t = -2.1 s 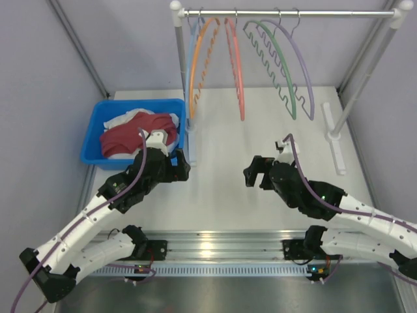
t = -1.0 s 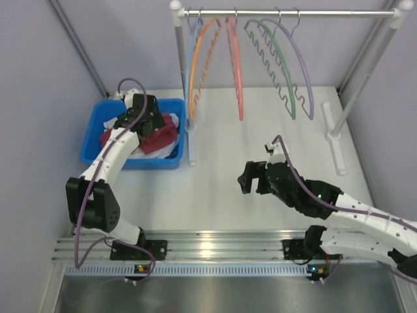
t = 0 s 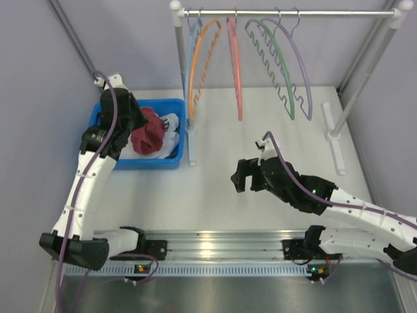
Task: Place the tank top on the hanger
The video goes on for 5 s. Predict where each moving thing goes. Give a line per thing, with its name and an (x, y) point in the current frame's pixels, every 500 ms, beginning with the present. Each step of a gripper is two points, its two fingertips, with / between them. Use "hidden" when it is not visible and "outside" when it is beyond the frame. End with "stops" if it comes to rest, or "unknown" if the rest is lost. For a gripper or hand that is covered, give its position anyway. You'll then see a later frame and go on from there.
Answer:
dark red tank top: (147, 130) (156, 144) (179, 178) (206, 199) (212, 197) (212, 197) (212, 197) (212, 197) (212, 197) (213, 197) (217, 195)
robot's left gripper: (142, 115)/(142, 115) (143, 106)/(143, 106) (185, 162)/(185, 162) (223, 189)/(235, 191) (194, 187)/(206, 186) (180, 200)/(193, 198) (169, 206)/(180, 200) (172, 206)/(181, 201) (185, 204)/(195, 200) (192, 205)/(205, 202) (201, 203)/(203, 202)
robot's right gripper: (232, 177)/(256, 171) (226, 168)/(250, 160) (229, 171)/(251, 163) (241, 180)/(263, 175) (230, 197)/(249, 191) (210, 201)/(224, 195) (190, 198)/(202, 191) (197, 195)/(199, 194) (218, 183)/(218, 182) (240, 181)/(241, 181) (253, 182)/(254, 182)

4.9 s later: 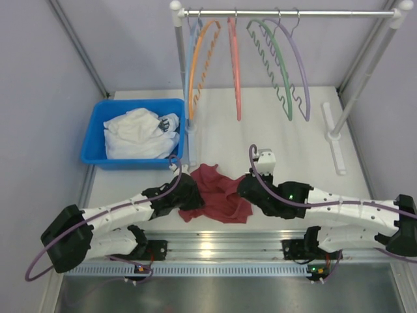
dark red tank top: (215, 196) (222, 190) (224, 190) (225, 190) (224, 190) (224, 181) (231, 161) (242, 178) (237, 191) (235, 195) (235, 195)
robot's left gripper: (199, 204)/(204, 203) (204, 181)/(204, 181) (196, 178)/(197, 178) (191, 201)/(201, 200) (199, 201)/(201, 200) (204, 164)/(204, 164) (193, 106)/(193, 106) (199, 167)/(199, 167) (209, 202)/(209, 202) (200, 198)/(204, 198) (195, 197)/(206, 196)
robot's right gripper: (250, 182)/(251, 182) (261, 176)/(262, 176) (269, 159)/(270, 159) (266, 174)/(267, 174) (266, 175)/(266, 175) (273, 150)/(274, 150) (290, 106)/(291, 107) (266, 150)/(267, 150) (254, 199)/(258, 199) (238, 192)/(258, 189) (242, 148)/(260, 145)

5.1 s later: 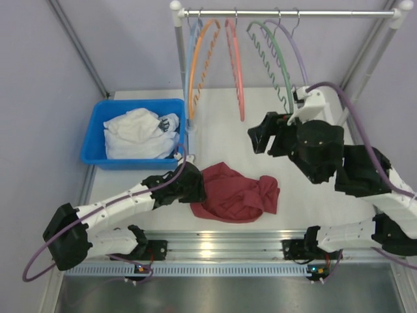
purple hanger: (287, 67) (287, 67) (287, 67) (287, 67) (287, 67) (287, 67) (288, 66) (292, 66) (295, 65) (300, 72) (306, 93)
robot's right gripper: (250, 129)/(273, 127) (294, 64)/(320, 66) (297, 58)/(319, 59) (292, 60)/(310, 59) (289, 64)/(304, 62) (290, 65)/(302, 63) (292, 68)/(298, 67) (294, 66)/(297, 65) (299, 60)/(303, 59) (302, 61)/(305, 61) (307, 62)/(311, 61)

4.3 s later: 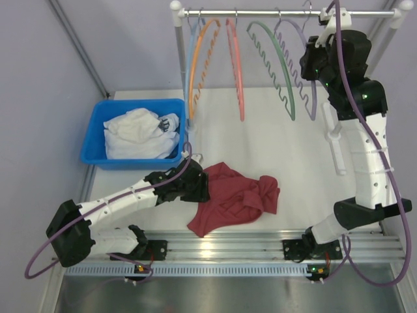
purple hanger: (298, 64) (303, 85) (309, 105) (303, 144) (280, 182) (274, 195) (272, 198) (271, 197) (266, 206) (262, 214) (252, 213)
robot's left gripper: (197, 198)/(209, 198) (197, 198)/(209, 198) (197, 198)/(209, 198) (198, 198)/(211, 199) (197, 202)/(209, 202) (197, 221)/(207, 223) (198, 222)/(207, 225) (201, 222)/(201, 222) (198, 205)/(198, 205) (200, 201)/(200, 201) (203, 196)/(203, 196)
robot's right gripper: (301, 60)/(305, 60) (306, 61)/(309, 61) (318, 71)/(322, 70) (305, 139)/(308, 139) (282, 176)/(285, 176) (277, 190)/(280, 190) (275, 194)/(278, 193) (275, 192)/(277, 191) (271, 202)/(273, 200) (266, 212)/(267, 210) (257, 211)/(258, 210)

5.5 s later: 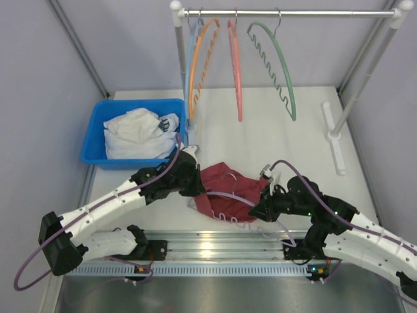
purple hanger: (242, 212) (235, 209) (238, 205) (229, 211) (225, 213) (222, 213) (222, 213) (219, 213) stops
robot's left gripper: (204, 191)/(204, 191) (206, 193)/(206, 193) (202, 196)/(202, 196) (200, 186)/(201, 186) (188, 190)/(202, 191) (192, 191)/(204, 193) (205, 191)/(217, 196) (211, 189)/(218, 192) (213, 189)/(216, 190) (211, 187)/(214, 188) (209, 188)/(211, 189)
robot's right gripper: (248, 212)/(249, 211) (241, 208)/(243, 206) (241, 204)/(243, 202) (232, 212)/(233, 209) (231, 213)/(232, 211) (227, 213)/(229, 211) (227, 214)/(229, 211) (227, 214)/(228, 212) (226, 212)/(227, 210) (237, 204)/(248, 197) (256, 205)/(261, 203)

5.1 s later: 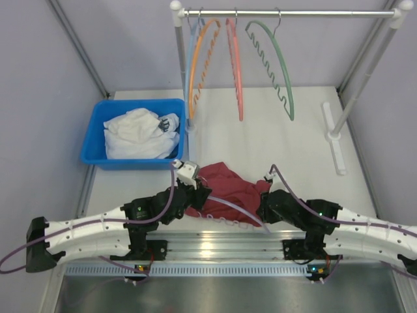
purple hanger: (218, 211) (217, 212) (216, 212) (214, 207) (210, 203) (208, 202) (209, 200) (213, 197) (216, 195) stops
robot's left gripper: (208, 188)/(211, 189) (209, 189)/(211, 190) (208, 190)/(211, 191) (203, 184)/(205, 184) (198, 180)/(200, 180) (195, 179)/(197, 180) (196, 178)/(198, 179) (200, 179)/(201, 179) (207, 177)/(209, 177) (213, 175)/(214, 175) (213, 176)/(214, 176)
robot's right gripper: (257, 211)/(261, 210) (255, 218)/(264, 216) (258, 219)/(260, 218) (261, 216)/(262, 216) (264, 214)/(265, 214) (266, 213)/(267, 213) (248, 204)/(249, 203) (235, 188)/(236, 188) (236, 181)/(249, 178) (241, 177)/(253, 167) (230, 184)/(240, 168)

